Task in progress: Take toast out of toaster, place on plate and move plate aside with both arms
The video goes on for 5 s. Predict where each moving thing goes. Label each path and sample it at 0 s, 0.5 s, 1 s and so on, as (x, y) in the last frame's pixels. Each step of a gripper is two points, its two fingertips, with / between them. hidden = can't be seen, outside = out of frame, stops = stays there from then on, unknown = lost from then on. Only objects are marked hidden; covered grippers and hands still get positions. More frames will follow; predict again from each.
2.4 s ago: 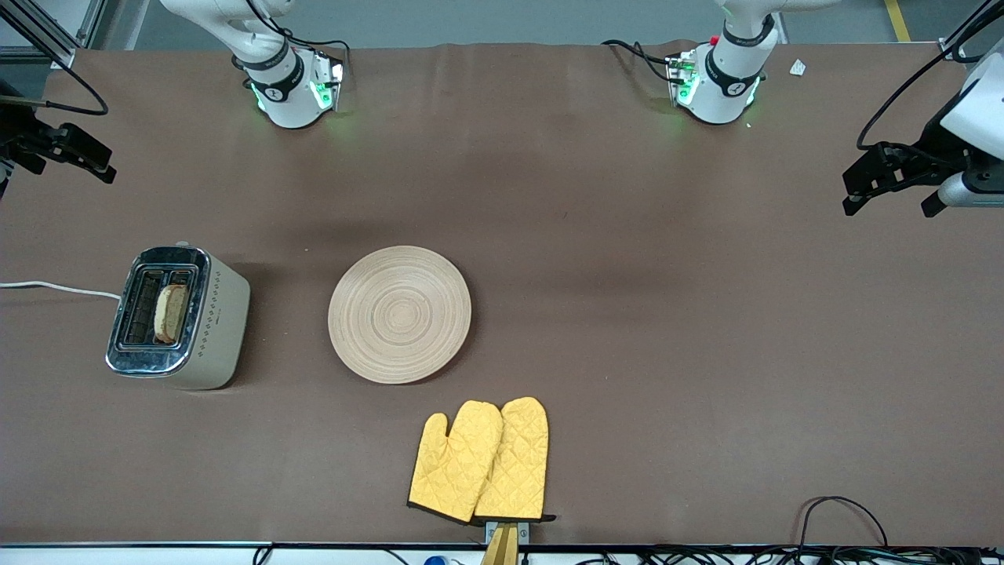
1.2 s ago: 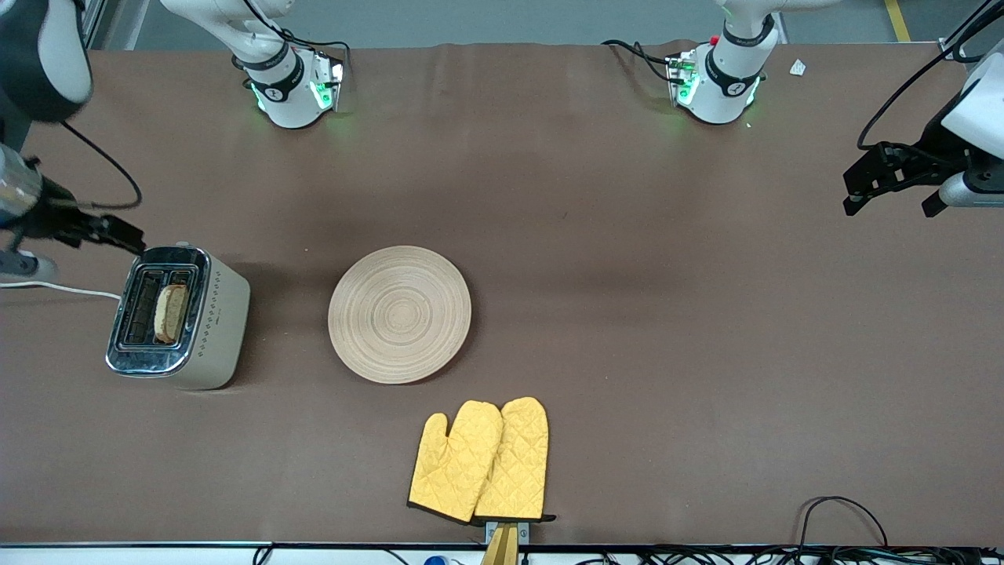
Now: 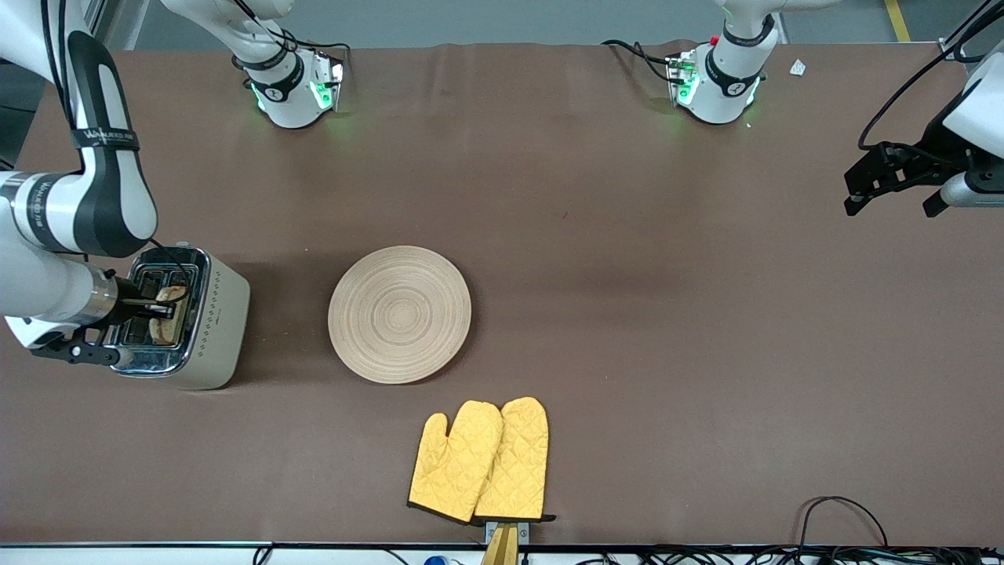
slice of toast: (168, 314) (253, 315) (338, 315) (377, 313) (402, 310) (405, 306) (383, 306) stops
robot's left gripper: (850, 211)/(922, 212) (850, 211)/(923, 212) (850, 211)/(923, 212) (850, 211)/(923, 212) (850, 211)/(923, 212) (849, 212)/(921, 214) (741, 242)/(795, 250) (584, 296)/(626, 295) (483, 313)/(518, 310) (446, 312)/(476, 314) (448, 316)/(456, 317)
robot's right gripper: (161, 313)/(169, 314) (199, 304)/(203, 304) (331, 305)/(335, 305) (383, 295)/(386, 295) (406, 300)/(409, 301) (382, 302)/(385, 302) (347, 303)/(361, 302) (248, 310)/(294, 311) (93, 293)/(152, 301) (21, 190)/(87, 199) (29, 196)/(89, 206)

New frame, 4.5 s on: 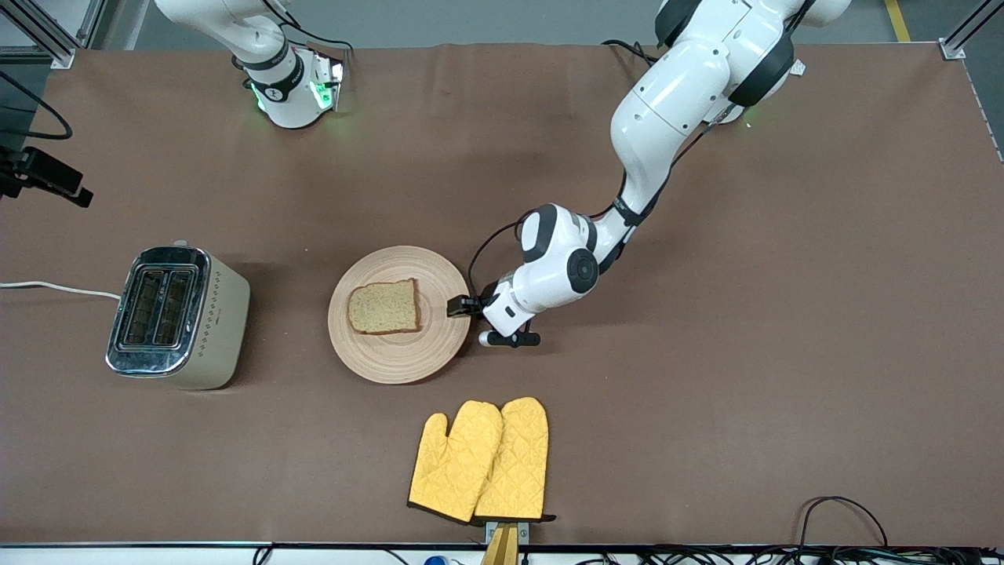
slice of toast: (383, 306) (383, 309) (421, 320) (518, 324) (638, 322) (683, 323) (711, 325) stops
round wooden plate: (400, 314) (399, 317) (436, 328) (539, 332) (661, 331) (706, 331) (734, 333) stops
robot's left gripper: (446, 313)/(474, 314) (448, 317)/(455, 318) (483, 328)/(488, 329) (594, 345)/(598, 347) (736, 347)/(738, 350) (790, 340)/(791, 341) (788, 338)/(789, 340) (798, 340)/(800, 348) (810, 353)/(839, 375) (839, 317)/(901, 344) (875, 247)/(950, 259)

